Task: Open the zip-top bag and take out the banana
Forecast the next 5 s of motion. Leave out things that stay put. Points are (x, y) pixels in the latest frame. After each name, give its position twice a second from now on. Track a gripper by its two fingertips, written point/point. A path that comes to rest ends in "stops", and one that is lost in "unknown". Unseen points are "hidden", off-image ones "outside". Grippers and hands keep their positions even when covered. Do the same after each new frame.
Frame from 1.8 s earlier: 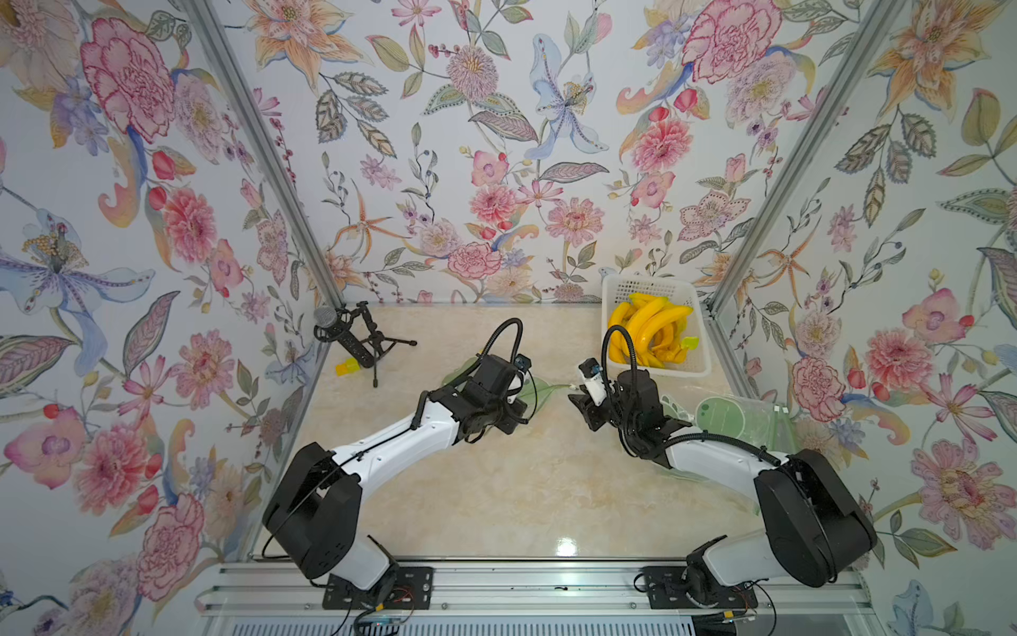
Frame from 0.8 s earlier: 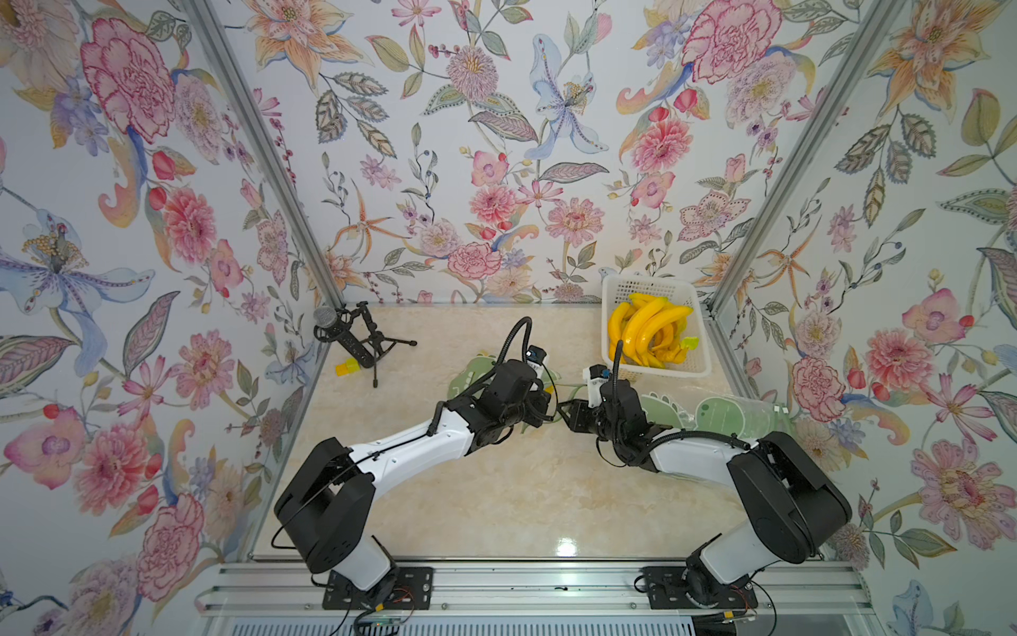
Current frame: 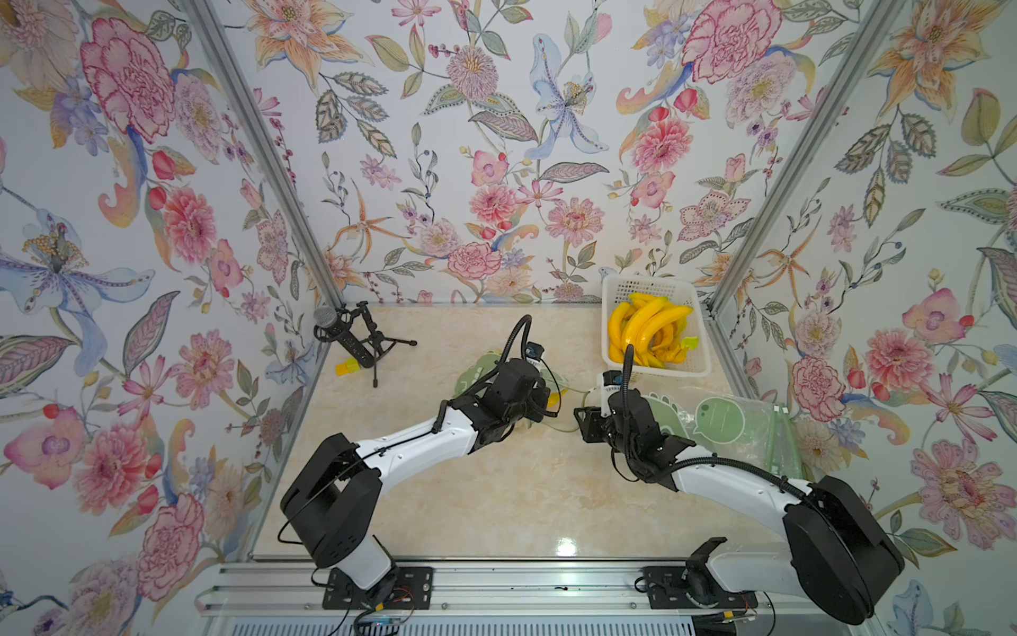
clear zip-top bag with green print: (515, 391) (515, 391) (516, 393) (517, 394) (518, 396) (517, 395) (515, 397) (512, 403) (507, 408) stops
bunch of yellow bananas: (529, 397) (526, 397) (521, 398) (515, 399) (510, 399) (510, 398) (509, 400) (506, 404) (504, 409) stops
robot's left gripper: (540, 387)/(541, 387) (547, 386)/(548, 386) (507, 363)/(534, 372) (437, 372)/(469, 371) (465, 380)/(487, 380) (475, 386)/(488, 386) (478, 387)/(486, 387) (479, 389)/(483, 389) (471, 388)/(471, 388) (463, 387)/(464, 387) (471, 393)/(472, 393)
robot's right gripper: (575, 411)/(588, 411) (545, 414)/(559, 409) (539, 409)/(554, 402) (541, 410)/(557, 408) (537, 409)/(553, 414) (530, 406)/(544, 412) (522, 410)/(534, 409) (518, 431)/(526, 426) (523, 432)/(527, 429) (524, 444)/(530, 436) (514, 446)/(522, 435)

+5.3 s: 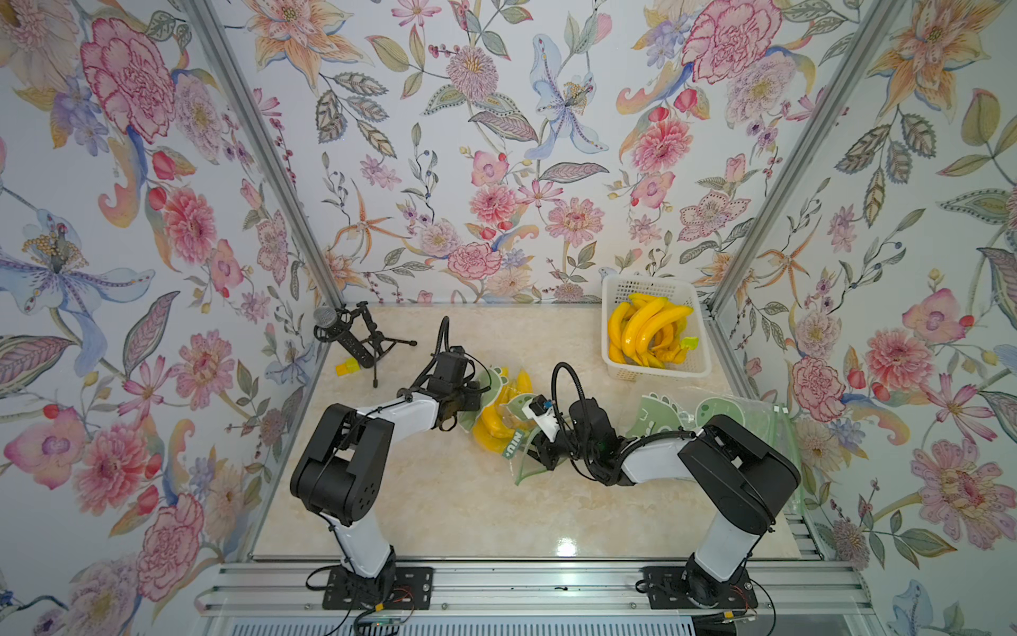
clear zip-top bag with green print: (502, 412) (494, 412) (485, 409) (476, 404) (471, 400) (469, 395) (467, 391) (475, 393) (484, 394) stops
bunch of yellow bananas: (501, 415) (501, 420) (496, 432) (488, 443) (492, 434) (505, 414) (518, 393) (574, 349) (630, 305) (637, 302) (641, 304)
single yellow banana: (488, 426) (485, 425) (480, 421) (474, 417) (472, 411) (472, 403) (472, 396) (477, 399) (482, 402) stops
small yellow banana: (513, 382) (499, 383) (489, 385) hidden hidden hidden (464, 372) (469, 375) (474, 378) stops
robot's left gripper: (470, 393)/(471, 393) (450, 382)/(451, 382) (444, 375)/(444, 375) (437, 375)/(437, 374) (424, 363)/(425, 363) (416, 363)/(417, 362) (415, 364)/(416, 364) (426, 369)/(427, 369) (430, 373)/(431, 373) (434, 368)/(435, 368) (412, 360)/(437, 357)
robot's right gripper: (514, 444)/(518, 438) (519, 450)/(522, 445) (515, 459)/(516, 453) (512, 464)/(512, 458) (513, 466)/(513, 459) (517, 462)/(517, 455) (549, 426)/(550, 419) (618, 343)/(622, 340) (636, 317)/(640, 314) (630, 318)/(638, 316) (634, 318)/(662, 315)

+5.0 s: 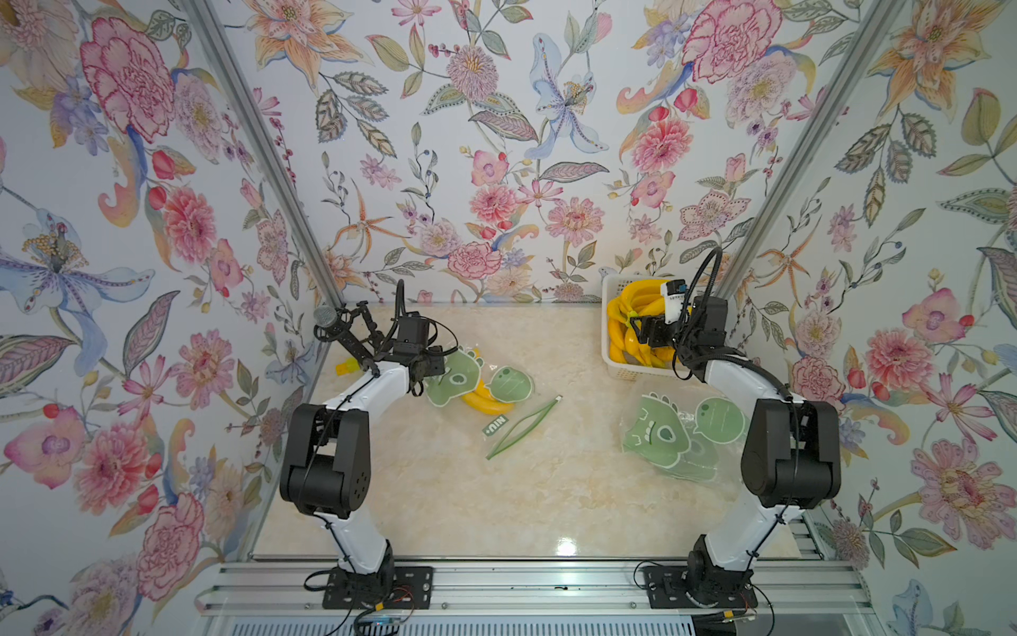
clear zip-top bag with green print: (491, 396) (491, 396) (491, 396) (491, 396) (491, 396) (500, 395) (515, 397) (523, 401) stops
single yellow banana: (488, 405) (488, 405) (488, 405) (488, 405) (488, 405) hidden hidden hidden hidden hidden (527, 423)
small yellow banana: (480, 382) (480, 382) (480, 382) (480, 382) (480, 382) (488, 383) hidden hidden hidden hidden (520, 397)
robot's left gripper: (414, 361)/(438, 358) (484, 364)/(511, 373) (503, 398)/(523, 414) (506, 397)/(529, 418) (512, 415)/(520, 423) (536, 404)/(536, 404) (554, 404)/(554, 405) (547, 388)/(564, 397) (464, 367)/(487, 371) (482, 384)/(498, 387) (490, 400)/(500, 402)
robot's right gripper: (632, 319)/(659, 316) (613, 350)/(641, 347) (581, 407)/(605, 405) (576, 408)/(599, 409) (576, 409)/(599, 411) (559, 419)/(575, 424) (545, 414)/(556, 421) stops

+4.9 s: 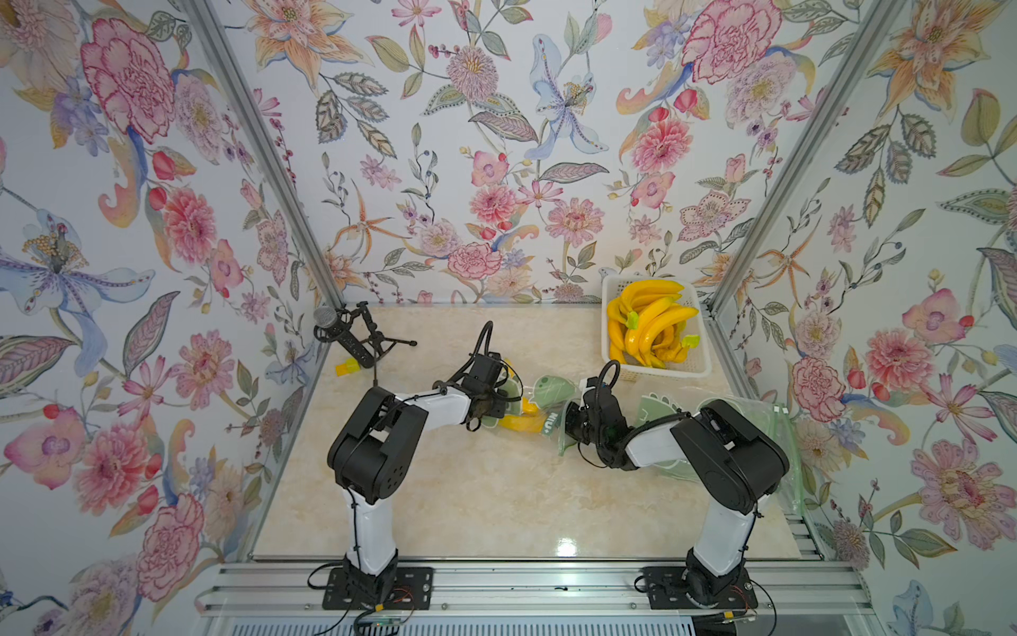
clear zip-top bag with green print: (528, 405) (521, 407) (514, 408) (502, 410) (499, 410) (499, 410) (502, 412) (502, 412) (504, 412) (506, 411) (513, 410)
single yellow banana: (524, 423) (541, 426) (557, 430) (601, 405) (649, 353) (655, 359) (659, 361) (667, 356) stops
small yellow banana: (521, 397) (509, 397) (497, 396) (482, 395) (478, 394) (479, 395) (483, 397) (483, 397) (486, 397) (489, 397) (497, 398)
robot's left gripper: (490, 399)/(501, 401) (485, 398)/(487, 398) (464, 400)/(465, 400) (444, 404)/(444, 404) (441, 406)/(442, 406) (444, 406)/(444, 406) (447, 402)/(452, 402) (436, 361)/(461, 361) (445, 369)/(464, 369) (452, 377)/(467, 378) (467, 389)/(477, 389)
robot's right gripper: (546, 409)/(556, 416) (554, 405)/(560, 408) (568, 413)/(574, 416) (630, 392)/(637, 396) (695, 330)/(703, 335) (676, 329)/(687, 333) (667, 330)/(685, 336) (590, 395)/(607, 398) (560, 420)/(572, 423) (544, 416)/(554, 418) (537, 416)/(550, 419)

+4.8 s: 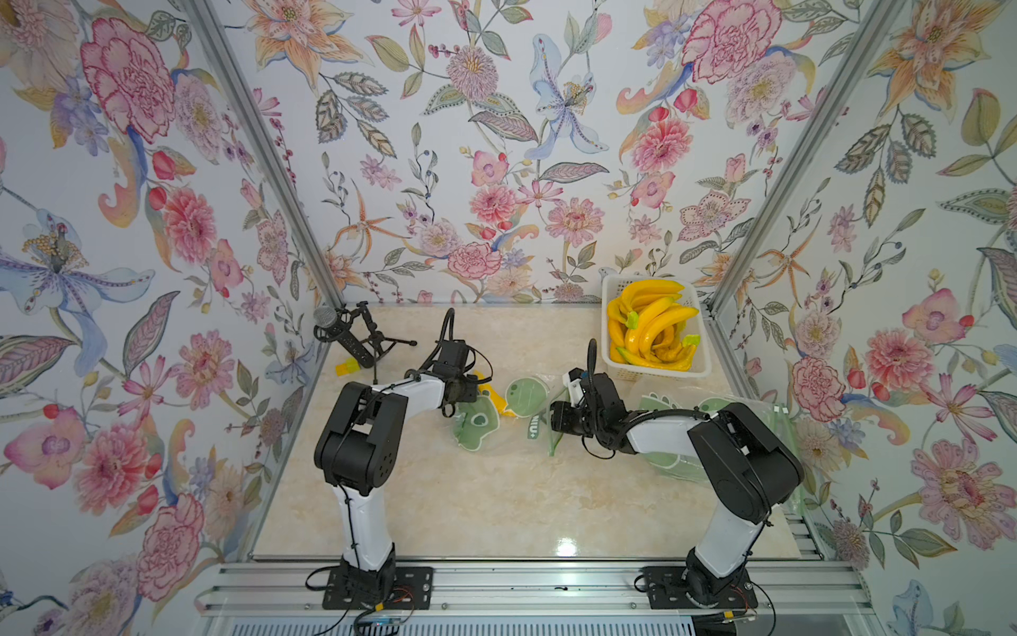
small yellow banana: (493, 397) (503, 399) (513, 401) (511, 397) (506, 395) (502, 393) (503, 392) stops
robot's left gripper: (460, 388)/(472, 388) (480, 393)/(487, 393) (495, 402)/(500, 402) (486, 400)/(487, 400) (486, 397)/(486, 397) (473, 398)/(474, 398) (482, 395)/(482, 395) (482, 396)/(485, 396) (475, 357)/(501, 360) (490, 374)/(500, 375) (499, 376)/(502, 377)
robot's right gripper: (539, 415)/(550, 418) (535, 413)/(547, 418) (540, 407)/(550, 413) (547, 404)/(551, 406) (550, 410)/(554, 412) (555, 415)/(558, 418) (547, 401)/(555, 406) stops

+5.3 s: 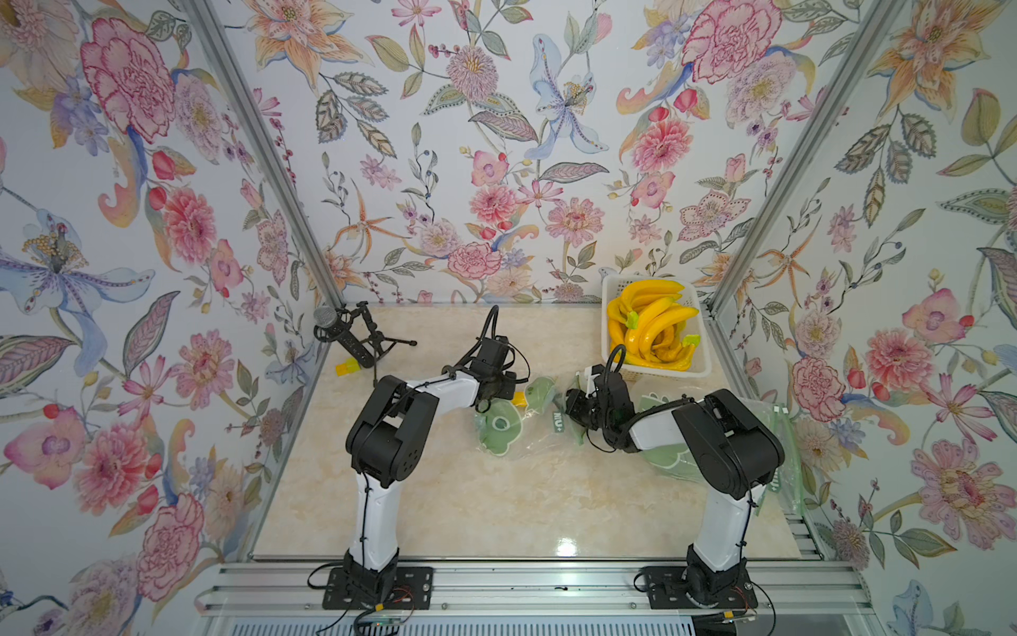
robot's left gripper: (506, 384)/(507, 384) (508, 390)/(509, 390) (516, 390)/(516, 391) (518, 392)/(518, 392) (495, 392)/(495, 392) (501, 394)/(501, 394) (506, 396)/(506, 396) (507, 370)/(530, 379) (510, 377)/(534, 388) (521, 389)/(522, 390) (517, 376)/(518, 376)

